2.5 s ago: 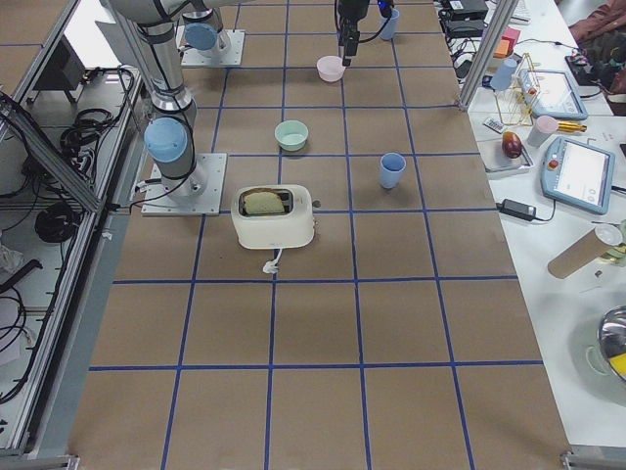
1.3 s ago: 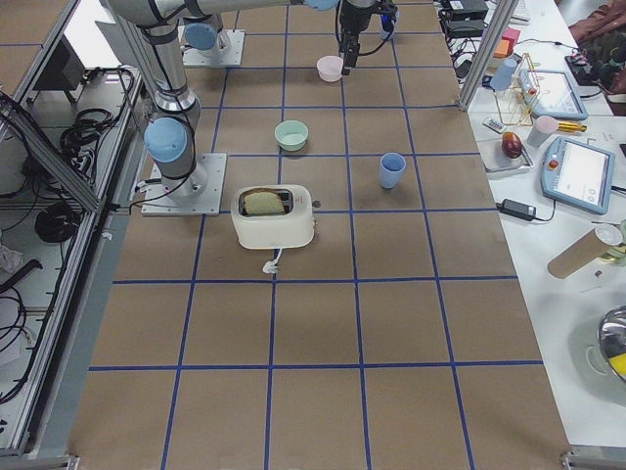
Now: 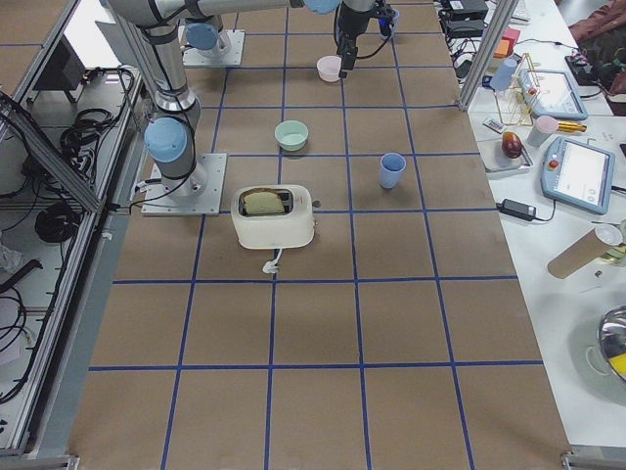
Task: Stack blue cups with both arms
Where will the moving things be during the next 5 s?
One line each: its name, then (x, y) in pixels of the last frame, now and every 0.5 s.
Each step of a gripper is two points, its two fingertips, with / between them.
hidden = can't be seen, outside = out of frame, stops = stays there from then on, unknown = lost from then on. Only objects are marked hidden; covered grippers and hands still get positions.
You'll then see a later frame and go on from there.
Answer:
blue cup: (389, 24) (389, 24) (389, 24) (389, 23) (389, 21) (385, 29) (378, 43) (365, 64) (348, 89) (347, 94) (346, 96)
robot's left gripper: outside outside/(375, 10) (389, 8)/(382, 21) (389, 12)/(380, 25) (386, 20)/(383, 24) (388, 17)/(387, 18) (380, 35)/(379, 36) (364, 69)/(364, 69) (350, 88)/(350, 88) (346, 88)/(348, 96) (355, 48)/(361, 61)
robot's right gripper: (340, 56)/(342, 76) (339, 56)/(341, 76) (340, 56)/(342, 77) (340, 56)/(342, 76) (341, 55)/(343, 76) (342, 54)/(344, 75) (342, 55)/(344, 76) (341, 56)/(343, 77) (341, 58)/(342, 78) (352, 73)/(353, 95) (386, 109)/(391, 129)

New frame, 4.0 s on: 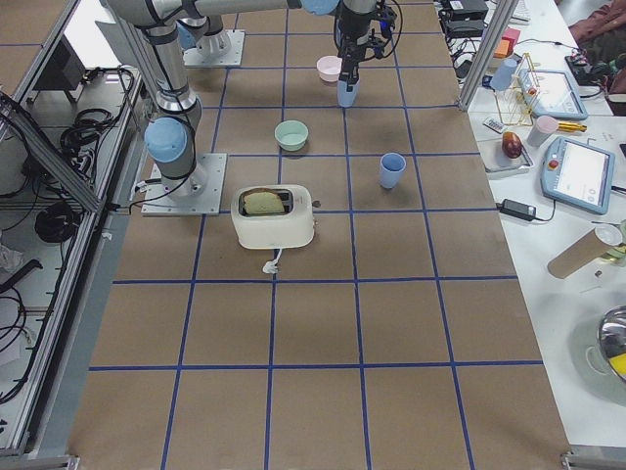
blue cup: (392, 170) (392, 170) (392, 170) (392, 170) (392, 170) (389, 156) (382, 130) (375, 105) (362, 90) (349, 75) (344, 69)
robot's left gripper: (349, 88)/(350, 89) (346, 87)/(349, 96) (355, 44)/(360, 57) outside/(339, 12) (327, 4)/(334, 18) (328, 1)/(332, 15) outside stops
robot's right gripper: (341, 58)/(342, 79) (354, 76)/(356, 97) (387, 111)/(393, 132) (391, 139)/(399, 159) (383, 147)/(389, 166) (381, 155)/(384, 164) (389, 148)/(389, 149) (372, 91)/(372, 91) (344, 50)/(344, 51) (338, 52)/(339, 53) (343, 58)/(343, 59)

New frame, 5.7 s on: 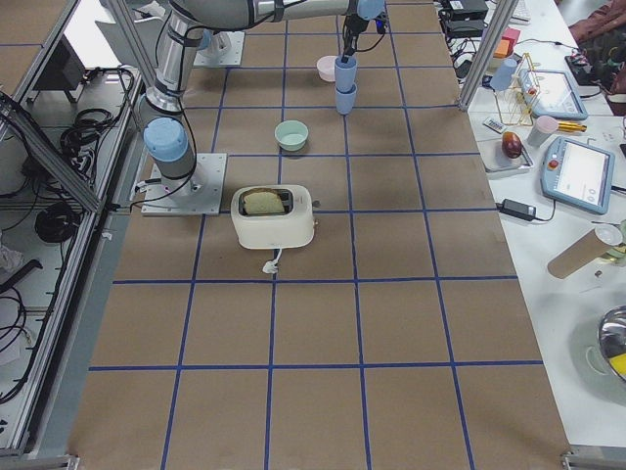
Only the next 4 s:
robot's right gripper: (343, 61)/(343, 62) (344, 62)/(344, 64) (347, 54)/(348, 65) (359, 49)/(360, 66) (353, 53)/(356, 73) (336, 53)/(336, 73) (333, 60)/(332, 79) (329, 56)/(329, 75) (329, 56)/(329, 75)

